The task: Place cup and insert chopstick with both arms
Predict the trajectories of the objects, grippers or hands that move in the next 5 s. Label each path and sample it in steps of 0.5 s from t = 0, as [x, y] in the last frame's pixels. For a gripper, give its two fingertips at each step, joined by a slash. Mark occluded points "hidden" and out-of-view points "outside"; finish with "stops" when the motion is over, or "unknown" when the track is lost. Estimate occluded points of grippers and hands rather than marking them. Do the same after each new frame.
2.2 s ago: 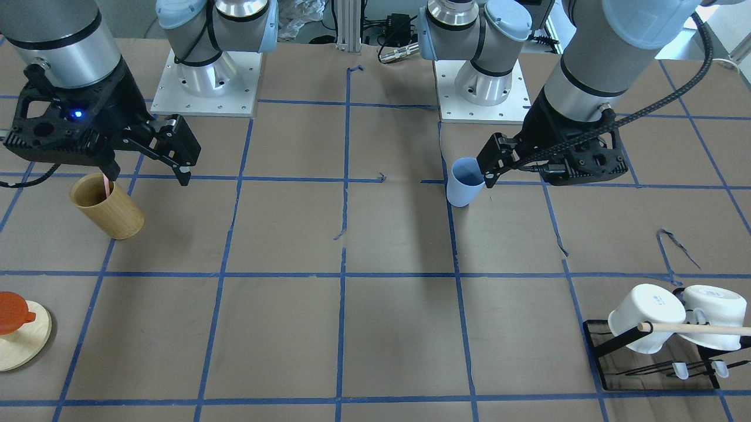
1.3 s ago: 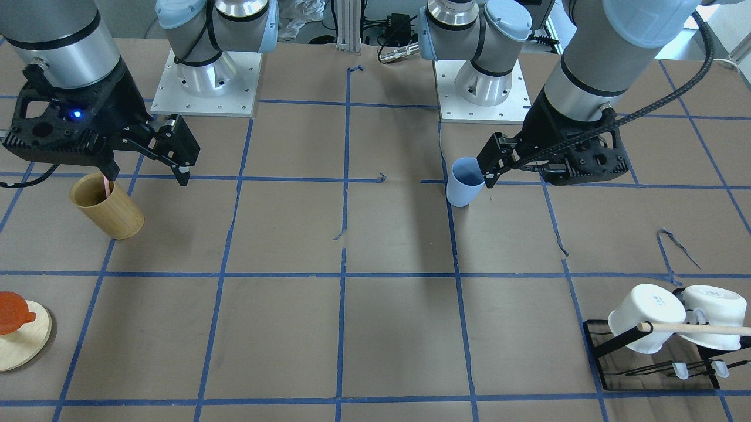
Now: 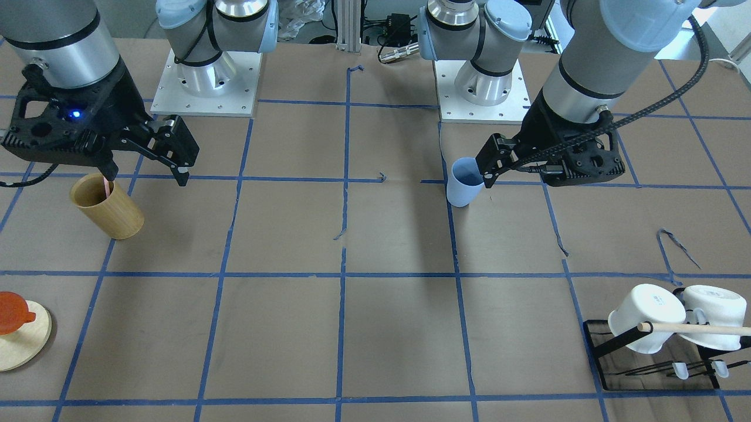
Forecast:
light blue cup: [465, 183] [465, 183] [465, 183] [465, 183] [465, 183] [465, 186] [460, 196] [428, 236] [396, 276] [367, 304] [346, 312]
robot's left gripper: [539, 177]/[487, 183] [530, 173]/[480, 177] [512, 168]/[466, 171] [479, 175]/[439, 175] [469, 176]/[435, 175] [454, 177]/[446, 177] [453, 186]/[451, 186] [427, 210]/[425, 211] [384, 262]/[383, 264] [355, 319]/[354, 321] [335, 322]/[334, 324]
robot's right gripper: [182, 181]/[118, 176] [180, 182]/[115, 175] [177, 182]/[112, 177] [173, 182]/[108, 175] [173, 182]/[108, 175] [156, 181]/[91, 171] [80, 178]/[19, 158] [73, 166]/[21, 145] [97, 156]/[51, 137] [105, 151]/[64, 133] [114, 150]/[75, 132]

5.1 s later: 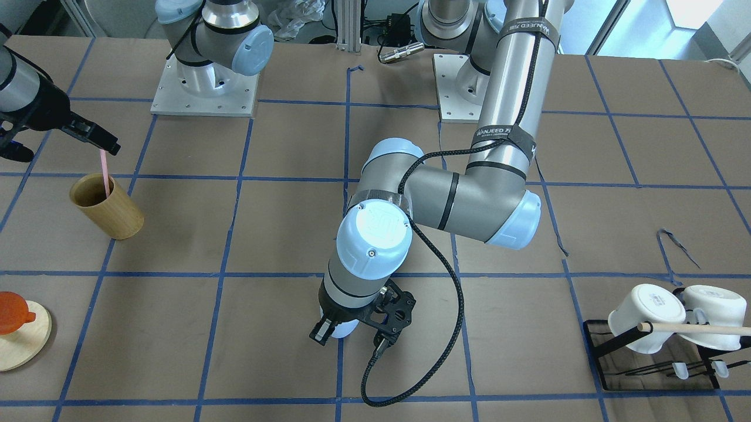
pink chopstick: [106, 177] [105, 177] [102, 178] [97, 175] [87, 157] [76, 138] [156, 188] [236, 238] [316, 288] [328, 278] [335, 263]
robot's left gripper: [333, 321]/[332, 323] [342, 310]/[325, 332] [387, 291]/[353, 329] [443, 235]/[401, 261] [505, 191]/[457, 202] [531, 173]/[481, 177] [535, 168]/[484, 171] stops
robot's right gripper: [116, 150]/[78, 132] [119, 147]/[94, 136] [112, 145]/[102, 141] [101, 142]/[97, 140] [82, 126]/[78, 125] [71, 85]/[67, 83] [113, 89]/[108, 88] [228, 161]/[223, 160] [328, 226]/[323, 224] [348, 222]/[344, 219] [349, 215]/[345, 212]

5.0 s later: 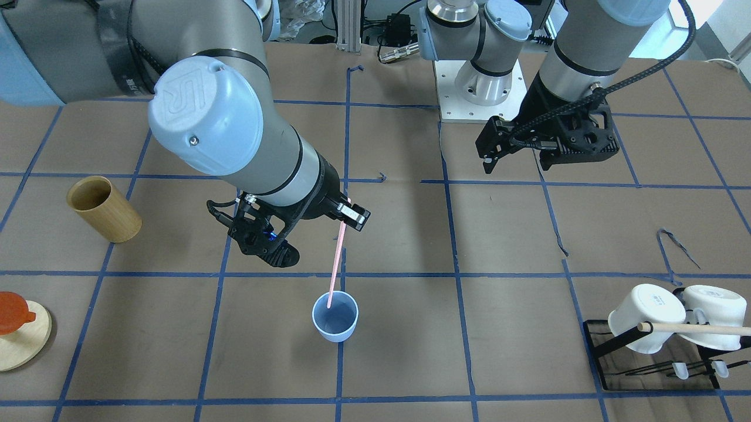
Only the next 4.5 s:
pink chopstick: [336, 263] [339, 276] [343, 289] stops
robot's right gripper: [349, 215]/[345, 212] [351, 226]/[347, 224] [354, 244]/[343, 238] [352, 259]/[325, 245] [268, 251]/[214, 238] [225, 172]/[162, 168] [220, 173]/[156, 174] [213, 149]/[148, 150] [201, 146]/[134, 147] [186, 149]/[117, 152]

